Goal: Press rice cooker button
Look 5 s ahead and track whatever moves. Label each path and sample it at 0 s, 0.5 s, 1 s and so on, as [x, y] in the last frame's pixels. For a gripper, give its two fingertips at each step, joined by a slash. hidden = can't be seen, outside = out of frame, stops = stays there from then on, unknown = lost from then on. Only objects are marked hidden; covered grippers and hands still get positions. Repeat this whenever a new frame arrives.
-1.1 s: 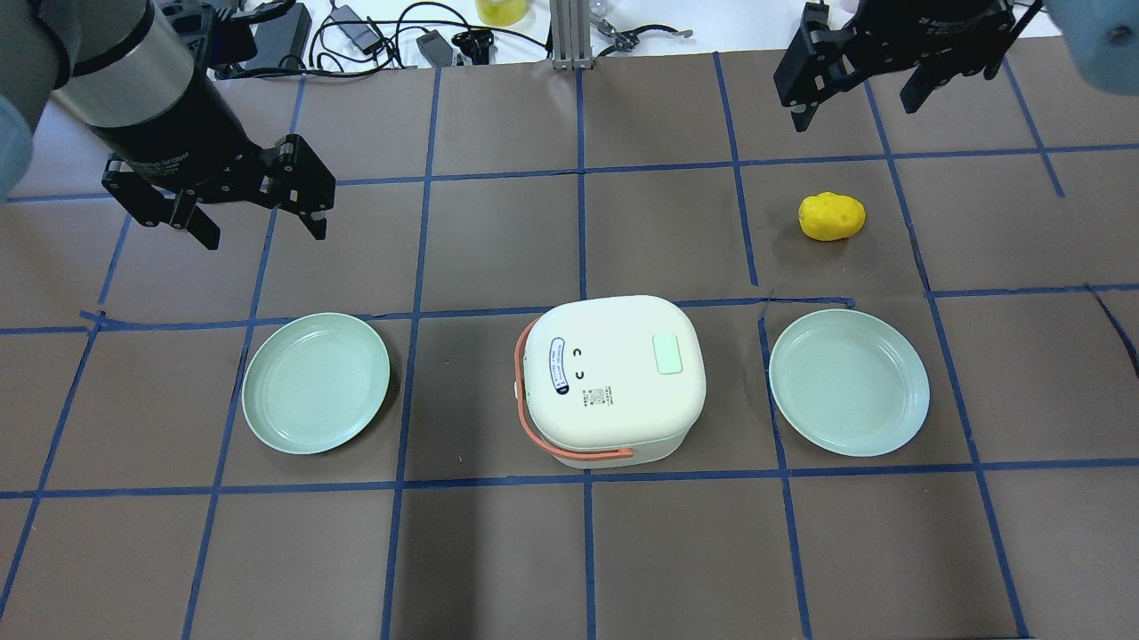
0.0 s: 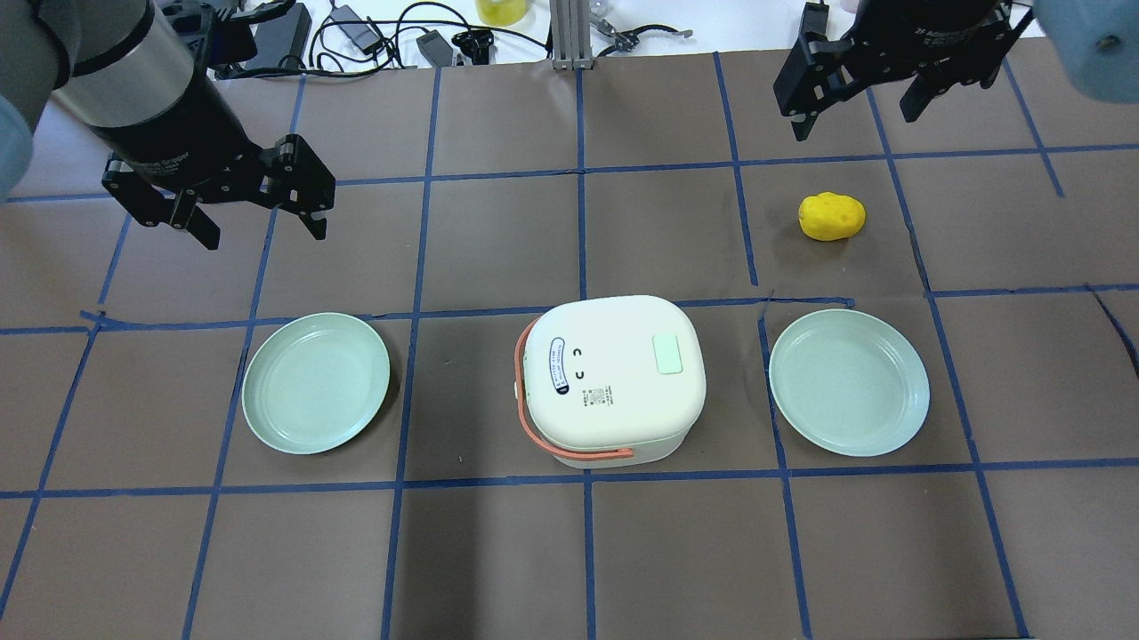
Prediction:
robot's right gripper: [803, 130]/[904, 113] [801, 134]/[902, 118] [797, 136]/[899, 125] [789, 152]/[887, 148] [724, 251]/[776, 251] [693, 336]/[695, 336] [666, 361]/[667, 361] [663, 368]/[664, 368] [661, 369]/[665, 369] [662, 365]/[663, 365] [674, 358]/[675, 358]

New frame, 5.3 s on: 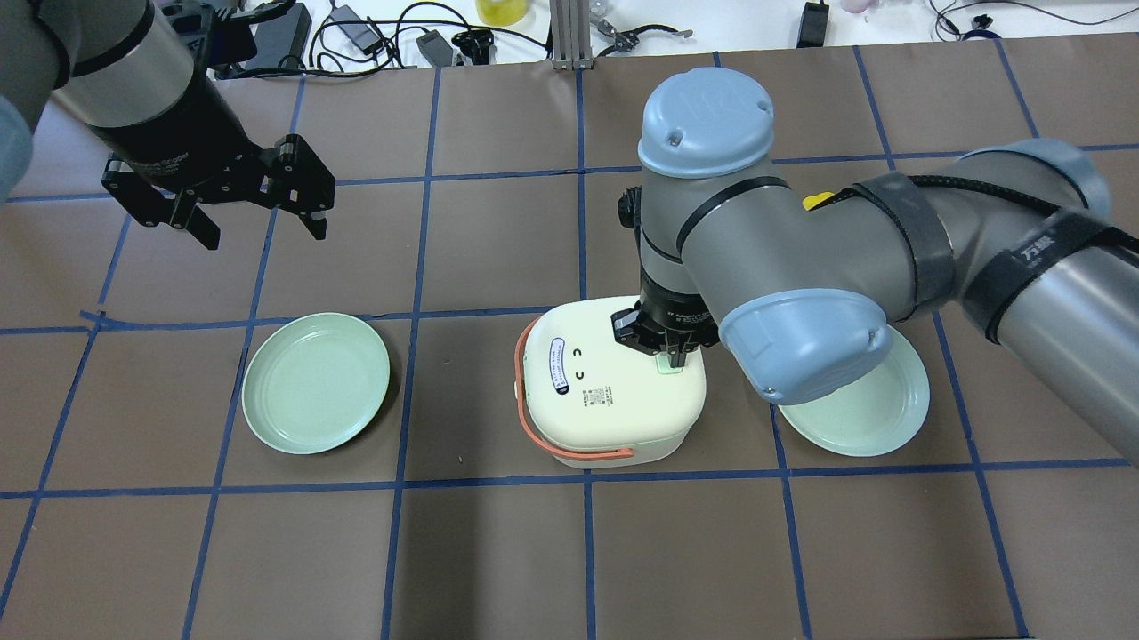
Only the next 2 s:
robot's right gripper: [677, 358]/[678, 358] [675, 361]/[675, 361] [677, 351]/[678, 351] [677, 347]/[678, 347] [673, 313]/[700, 310]

